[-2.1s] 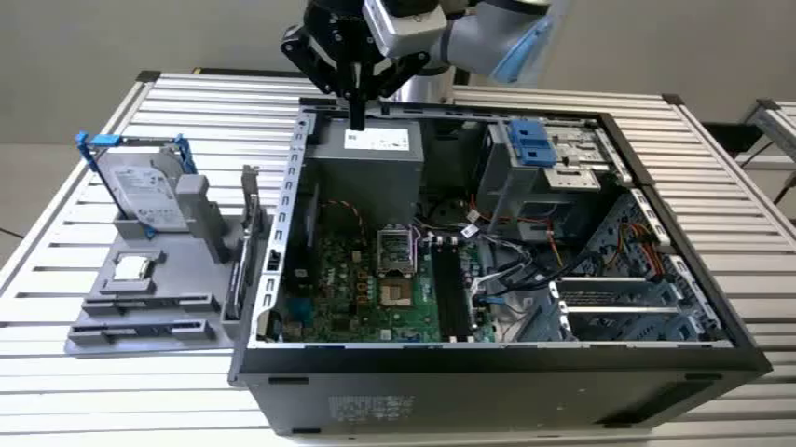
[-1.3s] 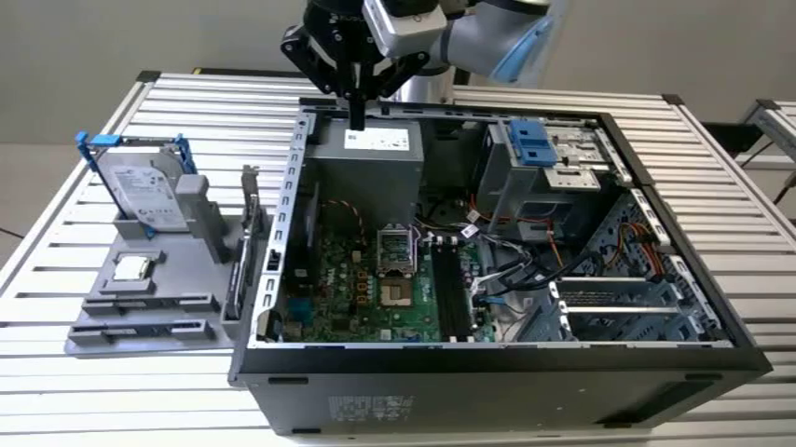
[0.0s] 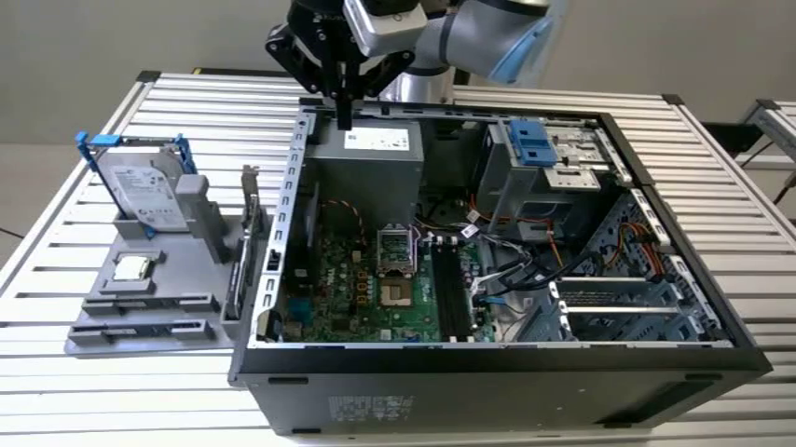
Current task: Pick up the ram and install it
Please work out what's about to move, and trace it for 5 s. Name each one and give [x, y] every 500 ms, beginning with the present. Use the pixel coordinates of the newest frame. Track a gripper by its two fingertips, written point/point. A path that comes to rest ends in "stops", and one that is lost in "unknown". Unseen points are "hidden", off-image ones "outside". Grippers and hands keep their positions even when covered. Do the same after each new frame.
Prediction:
gripper: [348, 125]/[348, 125] [342, 125]/[342, 125] [336, 125]/[336, 125] [329, 125]/[329, 125] [324, 125]/[324, 125] [319, 124]/[319, 124] [313, 124]/[313, 124] [307, 124]/[307, 124] [301, 124]/[301, 124] [295, 124]/[295, 124] [289, 124]/[289, 124]

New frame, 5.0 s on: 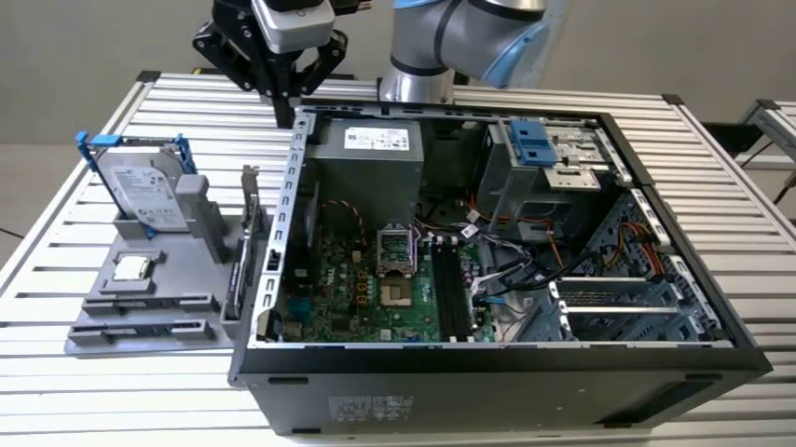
gripper: [289, 124]/[289, 124] [284, 123]/[284, 123] [278, 123]/[278, 123] [272, 123]/[272, 123] [266, 123]/[266, 123] [259, 123]/[259, 123] [252, 123]/[252, 123] [244, 122]/[244, 122] [236, 122]/[236, 122] [230, 122]/[230, 122] [223, 122]/[223, 122]

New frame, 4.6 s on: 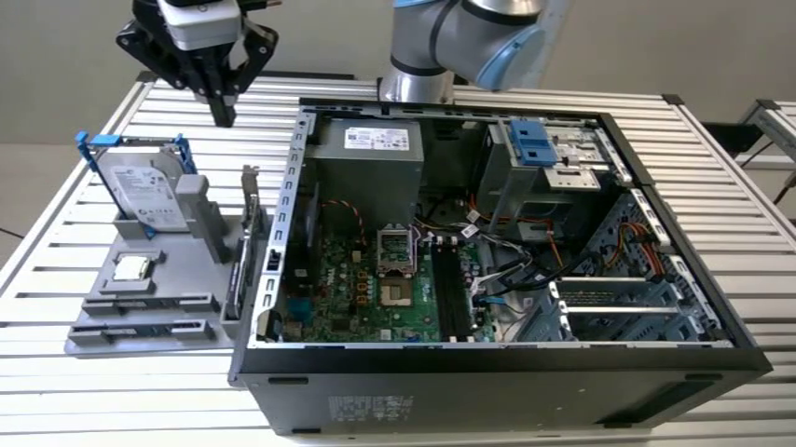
gripper: [229, 122]/[229, 122] [222, 122]/[222, 122] [214, 121]/[214, 121] [208, 121]/[208, 121] [200, 121]/[200, 121] [192, 121]/[192, 121] [184, 121]/[184, 121] [175, 120]/[175, 120] [166, 120]/[166, 120] [157, 120]/[157, 120] [148, 120]/[148, 120]

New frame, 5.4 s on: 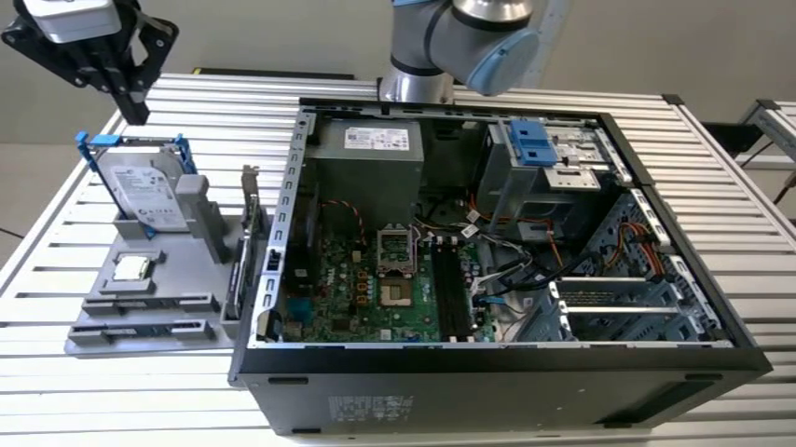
gripper: [141, 119]/[141, 119] [131, 119]/[131, 119] [122, 119]/[122, 119] [116, 119]/[116, 119] [116, 119]/[116, 119] [115, 120]/[115, 120] [112, 124]/[112, 124] [109, 129]/[109, 129] [106, 133]/[106, 133] [102, 138]/[102, 138] [99, 143]/[99, 143]

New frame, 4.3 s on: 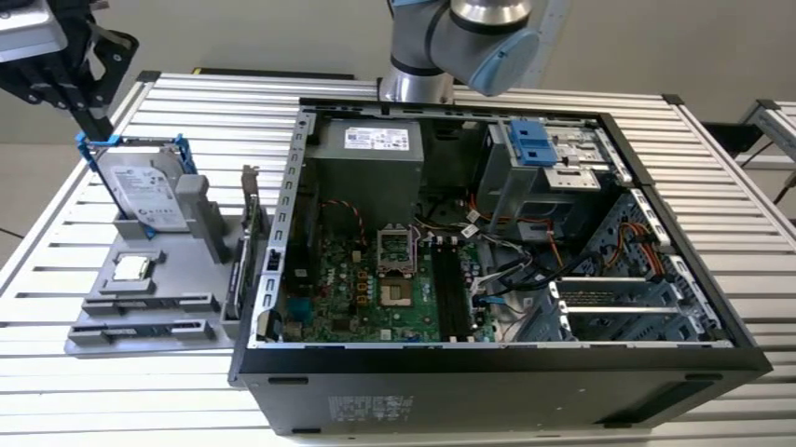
gripper: [104, 136]/[104, 136] [100, 141]/[100, 141] [96, 147]/[96, 147] [93, 152]/[93, 152] [89, 157]/[89, 157] [85, 163]/[85, 163] [82, 168]/[82, 168] [78, 174]/[78, 174] [74, 180]/[74, 180] [69, 187]/[69, 187] [65, 194]/[65, 194]

